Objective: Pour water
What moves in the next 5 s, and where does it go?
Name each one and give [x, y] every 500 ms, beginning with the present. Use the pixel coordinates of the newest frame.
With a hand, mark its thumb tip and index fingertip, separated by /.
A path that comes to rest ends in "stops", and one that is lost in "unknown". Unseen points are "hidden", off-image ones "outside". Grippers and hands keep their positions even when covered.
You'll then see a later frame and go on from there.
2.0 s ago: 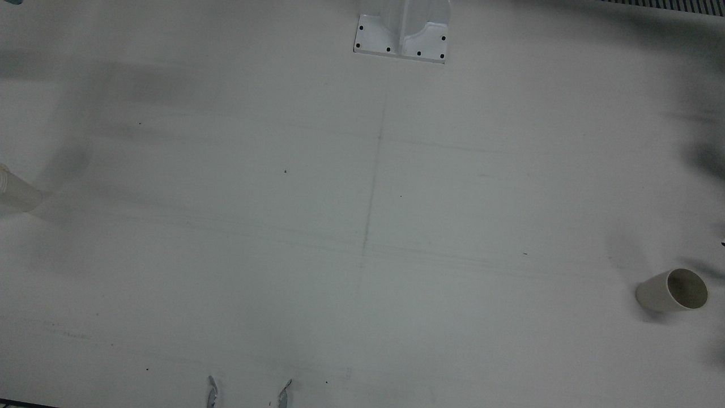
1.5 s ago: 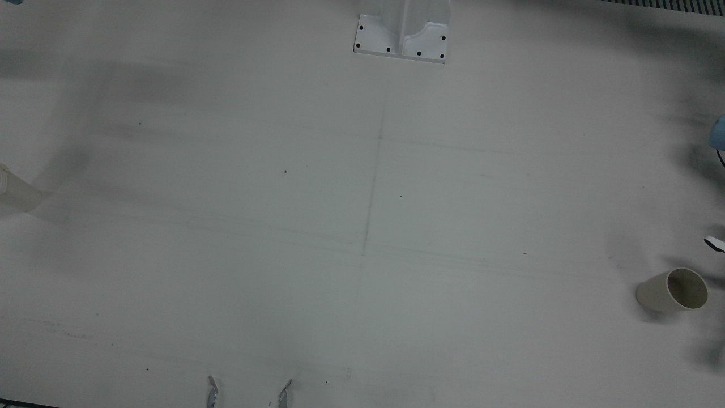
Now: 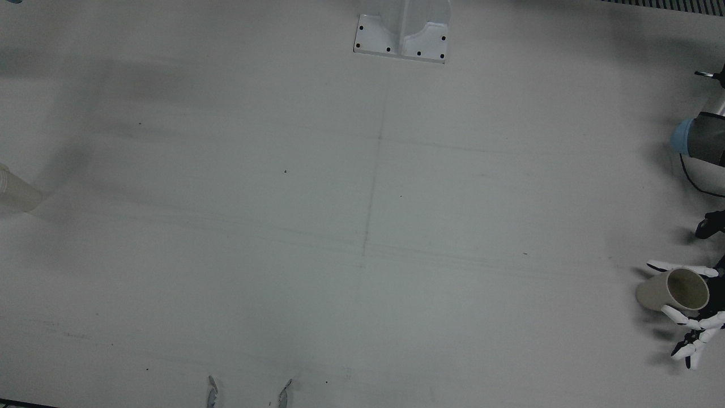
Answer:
beige cylindrical cup: [672, 291] [680, 293] [692, 294] [698, 294] [699, 294] [683, 293] [668, 292] [631, 284] [499, 242] [371, 201] [329, 175]
right robot hand: [648, 263]/[663, 307] [654, 270]/[678, 305] [662, 281]/[682, 306] [665, 284]/[684, 305] [666, 283]/[684, 304] [650, 282]/[666, 303] [635, 281]/[648, 302] [602, 271]/[609, 294] [489, 223]/[475, 250] [379, 176]/[345, 207] [339, 149]/[300, 189]

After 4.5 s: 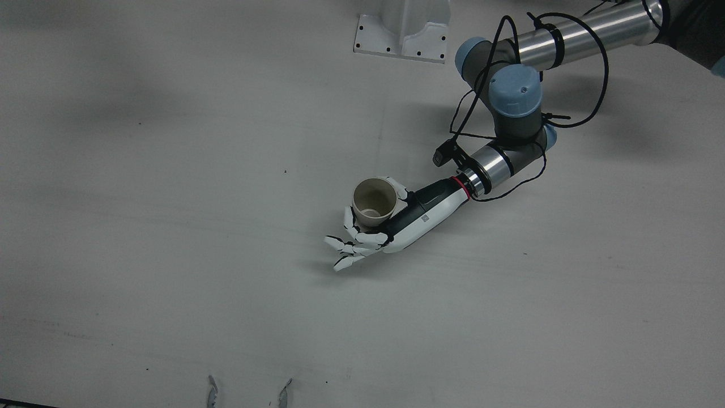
beige cylindrical cup: [374, 203] [332, 177] [290, 151] [326, 168] [405, 209] [483, 250] [571, 282] [620, 296] [643, 304] [649, 305] [651, 305]
right robot hand: [382, 178]/[348, 209] [342, 151]/[303, 190] [302, 124]/[258, 172] [330, 143]/[295, 188] [396, 187]/[376, 223] [461, 230]/[457, 259] [543, 266]/[549, 291] [588, 282]/[598, 307] [608, 289]/[621, 315] [615, 278]/[625, 320] [617, 267]/[624, 322]

